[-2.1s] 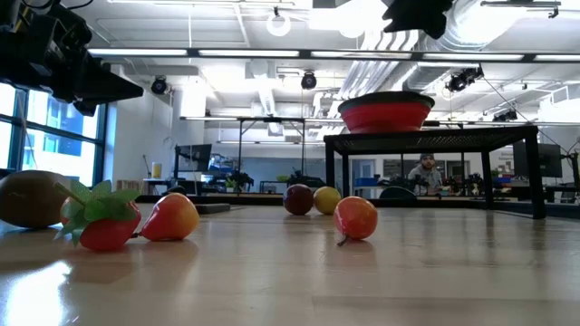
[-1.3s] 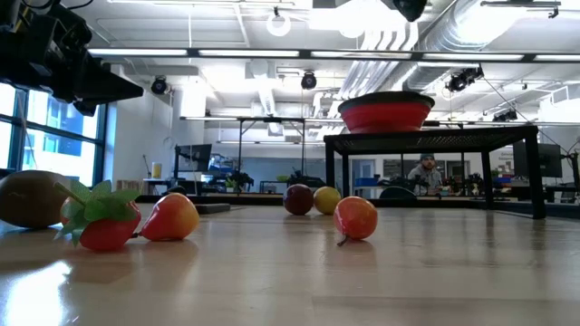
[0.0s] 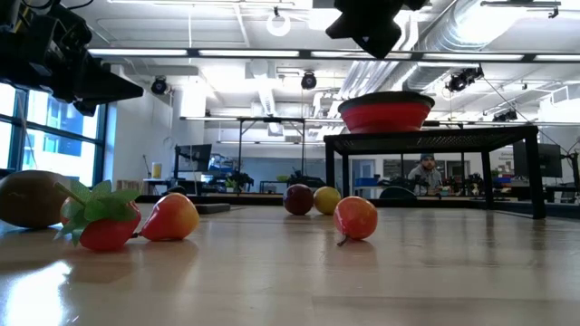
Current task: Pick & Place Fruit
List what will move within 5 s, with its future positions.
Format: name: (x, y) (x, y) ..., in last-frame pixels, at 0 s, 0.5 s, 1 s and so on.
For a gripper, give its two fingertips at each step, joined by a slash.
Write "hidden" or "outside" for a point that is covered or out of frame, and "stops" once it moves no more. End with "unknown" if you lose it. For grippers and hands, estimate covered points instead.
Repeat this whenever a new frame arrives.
red-orange toy pear: (355, 218) (355, 218) (355, 218) (355, 218) (355, 218) (355, 218) (355, 218) (354, 218) (353, 218) (353, 218) (349, 167)
robot's right gripper: (336, 9)/(329, 32) (347, 1)/(337, 26) (339, 29)/(330, 52) (341, 130)/(331, 143) (356, 154)/(336, 169) (359, 206)/(338, 209) (356, 236)/(334, 235) (356, 237)/(334, 236) (353, 237)/(336, 236) (352, 237)/(338, 236) (354, 234)/(340, 234)

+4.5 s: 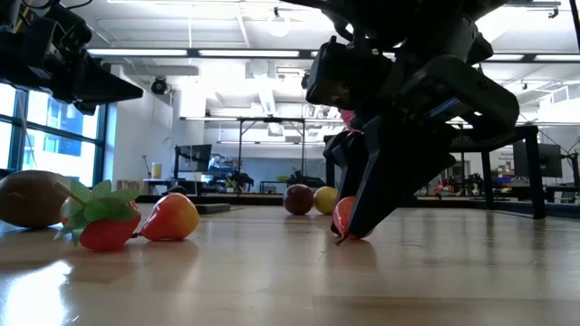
red-orange toy pear: (353, 218) (349, 167) (345, 115) (341, 63) (342, 13) hidden hidden (348, 1) (344, 3) (345, 3) (346, 8)
robot's left gripper: (140, 99)/(140, 99) (140, 99)/(140, 99) (140, 99)/(140, 99) (140, 99)/(140, 99) (140, 99)/(140, 99) (140, 99)/(140, 99) (137, 98)/(137, 98) (136, 95)/(136, 95) (138, 95)/(138, 95) (161, 118)/(161, 118) (166, 98)/(166, 98)
robot's right gripper: (352, 237)/(338, 236) (354, 234)/(340, 234) (342, 151)/(331, 161) (329, 57)/(321, 75) (332, 5)/(328, 24) outside outside outside/(338, 8) (331, 4)/(337, 14) stops

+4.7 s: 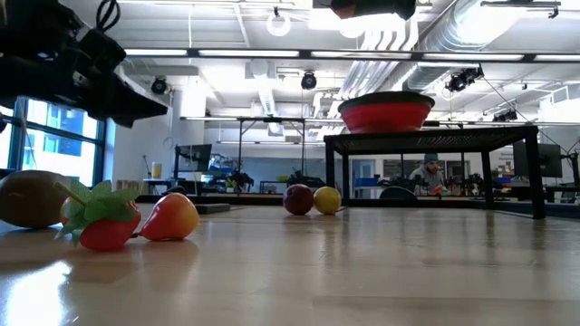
red-orange toy pear: (345, 5) (347, 11) (354, 23) (369, 46) hidden hidden hidden hidden hidden hidden hidden
robot's left gripper: (167, 108)/(167, 108) (160, 115)/(160, 115) (161, 119)/(161, 119) (161, 119)/(161, 119) (162, 119)/(162, 119) (162, 121)/(162, 121) (161, 125)/(161, 125) (161, 125)/(161, 125) (161, 125)/(161, 125) (163, 117)/(163, 117) (149, 106)/(149, 106)
robot's right gripper: (332, 6)/(338, 15) (333, 8)/(339, 16) (339, 25)/(347, 30) (358, 51)/(367, 52) (367, 93)/(376, 94) (365, 124)/(373, 125) (362, 121)/(370, 121) (361, 89)/(373, 92) (361, 22)/(364, 31) (358, 2)/(358, 2) outside

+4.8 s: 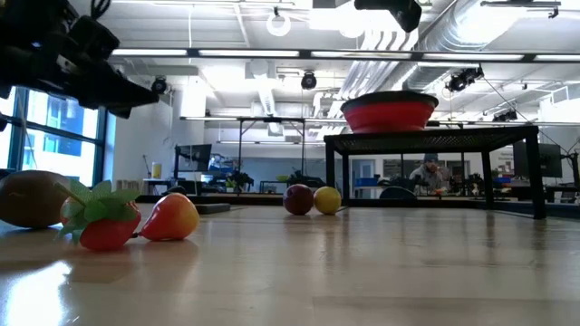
robot's left gripper: (158, 98)/(158, 98) (146, 92)/(146, 92) (143, 102)/(143, 102) (143, 102)/(143, 102) (143, 102)/(143, 102) (143, 102)/(143, 102) (146, 90)/(146, 90) (145, 92)/(145, 92) (144, 96)/(144, 96) stops
robot's right gripper: (355, 3)/(355, 3) (352, 11)/(352, 11) (333, 33)/(333, 33) (296, 51)/(296, 52) (296, 43)/(296, 43) (298, 47)/(298, 47) (297, 47)/(297, 47) (298, 48)/(298, 48) (298, 48)/(298, 48) (297, 46)/(297, 46) (292, 35)/(292, 35)

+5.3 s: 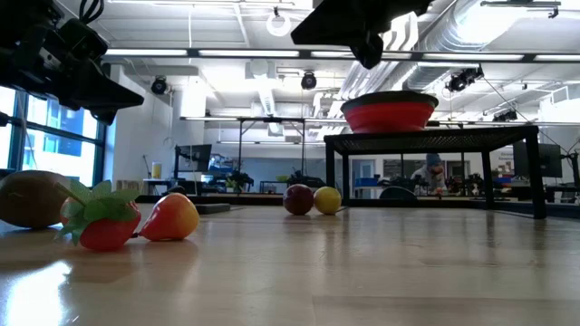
robot's right gripper: (292, 37)/(292, 37) (301, 39)/(302, 39) (313, 5)/(313, 5) (299, 0)/(299, 0) (315, 124)/(315, 124) (296, 142)/(296, 142) (303, 150)/(303, 150) (316, 164)/(316, 164) (312, 180)/(329, 184) (303, 179)/(337, 186) (304, 176)/(335, 185)

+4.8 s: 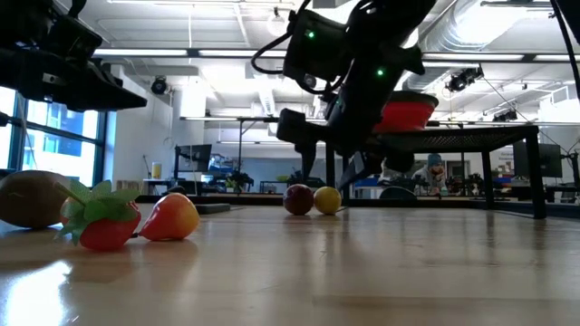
robot's right gripper: (306, 177)/(337, 186) (305, 176)/(336, 186) (307, 177)/(338, 186) (298, 197)/(329, 202) (296, 191)/(330, 198) (298, 149)/(332, 158) (297, 184)/(330, 189) (315, 183)/(348, 186) (311, 206)/(350, 203) (306, 212)/(342, 207) (298, 212)/(332, 206)

